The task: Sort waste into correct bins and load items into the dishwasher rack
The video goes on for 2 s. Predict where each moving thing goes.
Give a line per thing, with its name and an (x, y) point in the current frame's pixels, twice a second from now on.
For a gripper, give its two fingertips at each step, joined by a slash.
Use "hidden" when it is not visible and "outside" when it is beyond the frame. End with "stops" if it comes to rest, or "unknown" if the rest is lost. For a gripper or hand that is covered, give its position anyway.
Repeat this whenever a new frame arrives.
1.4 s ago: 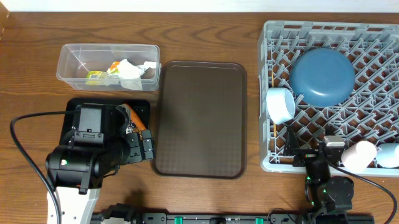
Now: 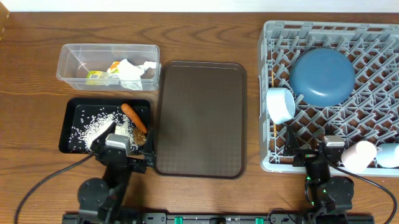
left gripper: (115, 123)/(152, 130) (122, 123)/(157, 130) stops

